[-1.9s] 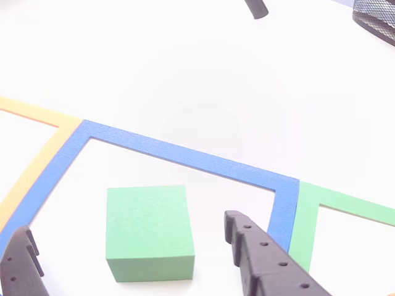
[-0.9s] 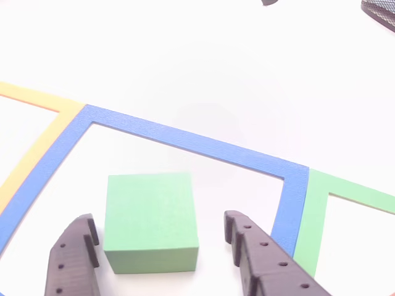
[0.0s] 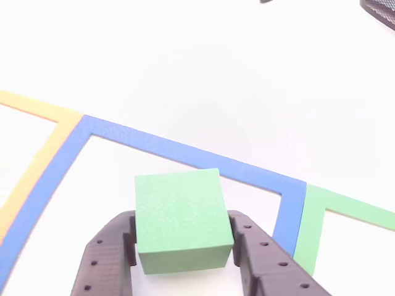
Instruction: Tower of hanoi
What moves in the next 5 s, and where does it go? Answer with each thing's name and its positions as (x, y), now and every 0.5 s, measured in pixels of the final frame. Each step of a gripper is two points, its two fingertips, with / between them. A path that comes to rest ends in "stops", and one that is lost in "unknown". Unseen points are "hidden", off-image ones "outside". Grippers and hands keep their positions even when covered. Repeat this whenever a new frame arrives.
red cube: hidden hidden hidden (319, 235) (307, 202) (334, 195) (363, 197) (380, 198) (378, 192) (380, 192) (387, 176)
purple block: hidden hidden hidden (316, 234) (304, 201) (327, 195) (351, 198) (365, 200) (362, 195) (362, 196) (370, 181)

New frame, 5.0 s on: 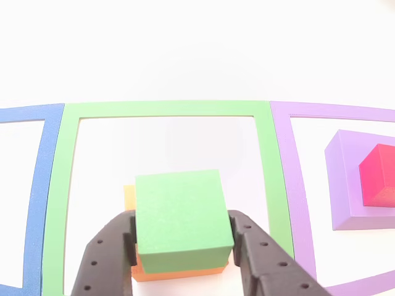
green cube: (183, 221) (180, 248) (168, 283) (130, 230) (116, 182) (96, 191) (75, 205) (62, 218) hidden hidden hidden
red cube: (387, 176) (380, 202) (349, 237) (280, 188) (219, 141) (200, 142) (186, 147) (179, 164) (171, 193) (164, 221) (167, 232)
purple block: (370, 181) (364, 207) (338, 239) (276, 185) (220, 139) (202, 139) (189, 143) (183, 163) (177, 196) (171, 228) (174, 238)
robot gripper: (132, 213)/(231, 213) (86, 216)/(230, 213) (139, 213)/(230, 213) (190, 215)/(230, 213) (190, 215)/(230, 213) (190, 215)/(230, 213) (158, 214)/(230, 213) (101, 214)/(230, 213) (79, 217)/(230, 213) (57, 220)/(230, 213) (52, 221)/(230, 213)

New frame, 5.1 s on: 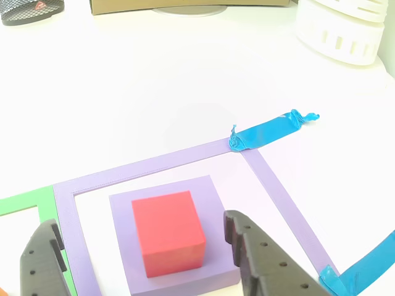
green cube: hidden hidden hidden hidden (69, 295) (105, 249) (165, 193) (188, 197) (193, 244) (188, 259) (180, 252)
red cube: (169, 234) (186, 236) (189, 237) (195, 237) stops
purple block: (175, 239) (188, 242) (189, 243) (199, 244) (216, 247) (242, 194) (274, 163) (304, 172) (339, 214) (350, 224) (349, 209)
robot gripper: (52, 221)/(230, 213) (81, 216)/(230, 213) (139, 213)/(230, 213) (157, 213)/(230, 213) stops

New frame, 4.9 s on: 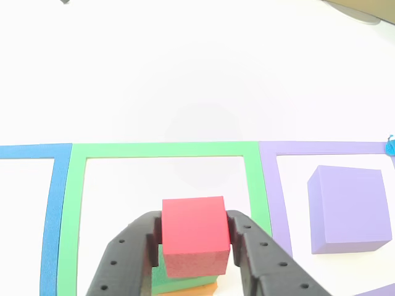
green cube: (180, 253) (181, 248) (181, 243) (182, 241) (182, 240) (183, 240) (152, 279) (100, 251) (56, 243) (13, 246) hidden
red cube: (196, 237) (196, 237) (196, 237) (195, 237) (195, 238) (194, 240) (159, 282) (100, 259) (53, 253) (10, 256) hidden
purple block: (349, 210) (351, 207) (353, 204) (356, 207) (358, 210) (360, 215) (317, 249) (232, 207) (172, 182) (120, 167) (86, 213)
robot gripper: (159, 213)/(230, 213) (159, 213)/(230, 213) (159, 213)/(230, 213) (135, 213)/(230, 213) (111, 214)/(230, 213) (85, 216)/(230, 213) (125, 213)/(230, 213) (179, 214)/(230, 213) (115, 224)/(230, 213) (21, 236)/(230, 213) (0, 252)/(230, 213)

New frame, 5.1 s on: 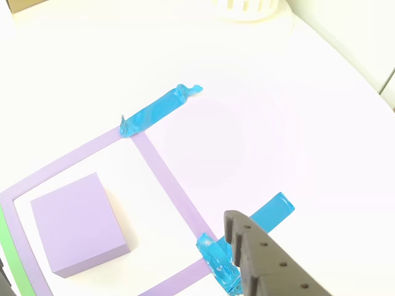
purple block: (80, 225) (98, 252) (110, 254) (122, 257) (135, 245) (148, 229) (156, 219) (157, 219) stops
robot gripper: (0, 256)/(230, 213) (0, 256)/(230, 213) (3, 246)/(230, 213) (7, 235)/(230, 213) (29, 228)/(230, 213) (55, 222)/(230, 213) (73, 217)/(230, 213) (76, 217)/(230, 213) (80, 216)/(231, 213) stops

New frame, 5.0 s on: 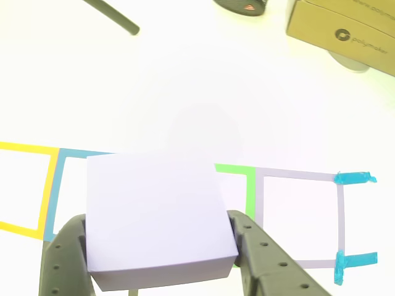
green cube: hidden (308, 258) (331, 278) (357, 291) (375, 289) (390, 286) (394, 287) hidden (394, 295) hidden hidden
red cube: hidden (320, 270) (353, 285) hidden hidden hidden hidden hidden hidden hidden hidden
purple block: (159, 219) (159, 219) (159, 219) (159, 219) (159, 219) (159, 219) (159, 219) (158, 220) (157, 236) (160, 273) (164, 294)
robot gripper: (83, 216)/(231, 213) (83, 216)/(231, 213) (83, 216)/(231, 213) (83, 216)/(231, 213) (83, 216)/(231, 213) (83, 216)/(231, 213) (83, 216)/(231, 213) (82, 216)/(230, 213) (70, 218)/(230, 213) (84, 217)/(230, 213) (127, 213)/(230, 213)

